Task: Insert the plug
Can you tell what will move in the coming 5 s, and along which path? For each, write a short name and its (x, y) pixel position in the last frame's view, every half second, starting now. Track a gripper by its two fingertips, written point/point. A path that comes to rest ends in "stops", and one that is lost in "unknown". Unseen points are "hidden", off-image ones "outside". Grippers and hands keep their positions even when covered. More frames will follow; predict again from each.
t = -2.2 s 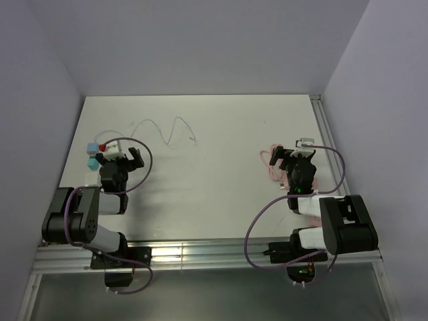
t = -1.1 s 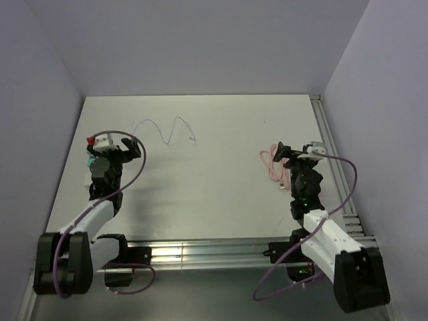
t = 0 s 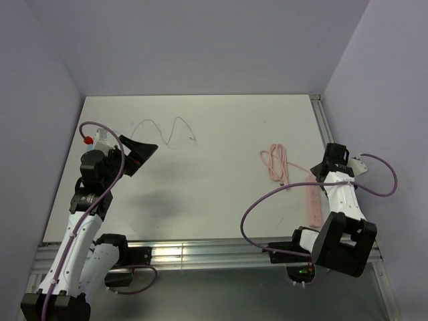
pink power strip: (314, 202) (296, 198) (259, 176) (246, 166) (245, 167) (245, 172) (245, 178) stops
robot's left gripper: (145, 157)/(155, 145) (142, 157)/(153, 150) (143, 155)/(154, 149) (143, 154)/(155, 146) (126, 146)/(143, 131) (99, 149)/(116, 130) (80, 150)/(96, 137) (81, 150)/(99, 143) (80, 151)/(97, 146) (85, 152)/(99, 148) (88, 150)/(97, 146)
robot's right gripper: (319, 177)/(331, 196) (299, 183)/(308, 201) (248, 168)/(260, 182) (245, 150)/(263, 157) (243, 150)/(259, 155) (230, 164)/(245, 168) (212, 162)/(227, 163) (207, 183)/(221, 181) stops

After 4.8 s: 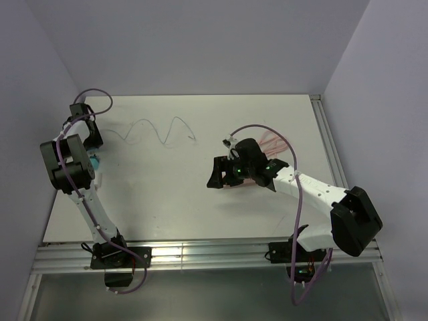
light blue charger with cable: (92, 146) (91, 128) (163, 128) (198, 155) hidden hidden hidden (212, 148) hidden hidden hidden
robot's left gripper: (87, 150)/(97, 147) (87, 130)/(97, 124) (158, 129)/(168, 129) (192, 154)/(202, 160) (197, 157)/(207, 164) (202, 159)/(211, 168) (201, 161)/(211, 170) (178, 147)/(201, 160) (174, 147)/(198, 155) (194, 161)/(214, 167) (211, 172)/(218, 173)
robot's right gripper: (207, 185)/(220, 183) (212, 176)/(230, 173) (206, 151)/(218, 150) (202, 145)/(210, 146) (204, 157)/(215, 158) (203, 161)/(213, 162) (203, 166)/(208, 166) (208, 152)/(214, 153) (277, 74)/(285, 77) (303, 85)/(311, 89) (261, 152)/(268, 153)

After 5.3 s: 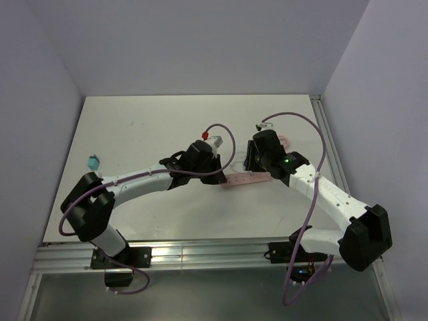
light blue charger with cable: (248, 164) (243, 172) (244, 175) hidden hidden hidden hidden hidden hidden hidden hidden
robot's left gripper: (226, 181)/(226, 181) (233, 179)/(233, 179) (233, 179)/(233, 179) (230, 180)/(230, 180) (229, 180)/(229, 180) (219, 170)/(230, 170) (209, 161)/(225, 163) (203, 156)/(221, 159) (199, 156)/(216, 159) (199, 158)/(215, 161) (209, 154)/(226, 158)
robot's right gripper: (246, 163)/(253, 163) (241, 172)/(248, 172) (243, 174)/(249, 174) (246, 174)/(252, 174) (245, 172)/(252, 172) (247, 163)/(254, 163) (253, 108)/(260, 109) (260, 37)/(268, 39) outside outside outside

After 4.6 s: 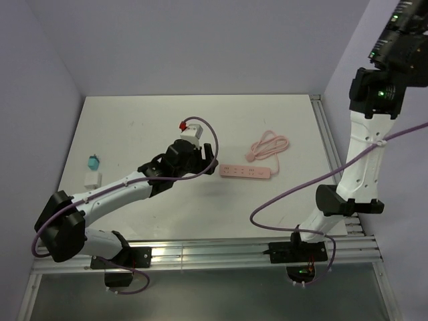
pink power strip: (245, 172) (245, 172) (245, 172) (245, 172) (248, 181) (254, 185) stops
light blue charger with cable: hidden hidden hidden (250, 139) (253, 147) (258, 152) (267, 153) (269, 153) (269, 153) (267, 155) (257, 166)
robot's left gripper: (200, 159)/(217, 162) (214, 153)/(229, 156) (215, 155)/(225, 155) (222, 157)/(229, 157) (222, 179)/(227, 179) (217, 171)/(229, 175) (227, 183)/(237, 194) (229, 186)/(239, 198) (228, 189)/(237, 200) (230, 188)/(235, 194) (230, 187)/(236, 194)
robot's right gripper: outside (324, 24)/(331, 27) (261, 85)/(268, 87) (249, 139)/(255, 141) (252, 144)/(258, 146) (255, 151)/(261, 152) (266, 152)/(272, 154) (268, 152)/(274, 154) (268, 152)/(274, 154) (266, 153)/(273, 155) (258, 162)/(265, 163)

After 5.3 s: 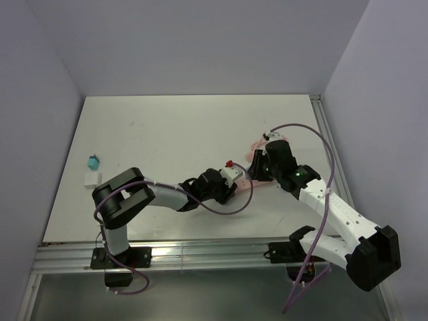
pink power strip: (253, 183) (251, 182) (250, 181) (248, 181) (245, 180) (239, 179) (236, 178) stops
light blue charger with cable: (252, 173) hidden hidden hidden hidden hidden hidden (235, 175) stops
robot's left gripper: (228, 187)/(234, 194) (222, 186)/(228, 193) (222, 186)/(227, 193) (219, 185)/(226, 192) (218, 184)/(224, 191) (212, 184)/(218, 189) (209, 183)/(216, 188) (210, 184)/(214, 187) (201, 171)/(218, 181) (134, 152)/(155, 140) (87, 172)/(99, 152)
robot's right gripper: (249, 172)/(255, 172) (247, 178)/(253, 178) (246, 178)/(252, 177) (243, 176)/(249, 175) (239, 178)/(245, 177) (232, 178)/(238, 177) (229, 176)/(236, 176) (223, 174)/(240, 172) (229, 176)/(245, 173) (229, 182)/(244, 179) (225, 188)/(238, 184)

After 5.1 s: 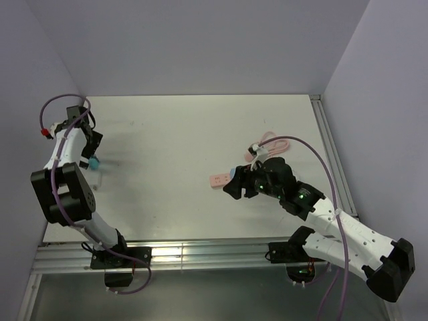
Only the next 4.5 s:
teal plug adapter: (94, 162) (94, 162) (94, 162) (94, 163) (94, 163) (116, 145) (165, 139) (192, 152) (199, 161) (201, 166)
robot's left gripper: (85, 167)/(95, 148) (89, 175)/(95, 157) (89, 173)/(94, 156) (89, 171)/(93, 155) (91, 170)/(95, 158) (98, 152)/(104, 138) (177, 143)/(183, 133) (193, 153)/(196, 145) (199, 164)/(201, 155) (203, 168)/(205, 158)
robot's right gripper: (223, 188)/(236, 183) (218, 190)/(230, 184) (219, 191)/(231, 186) (219, 191)/(231, 185) (220, 191)/(232, 186) (220, 190)/(233, 184) (210, 180)/(221, 170) (206, 176)/(215, 161) (199, 173)/(204, 157) (196, 166)/(197, 161)

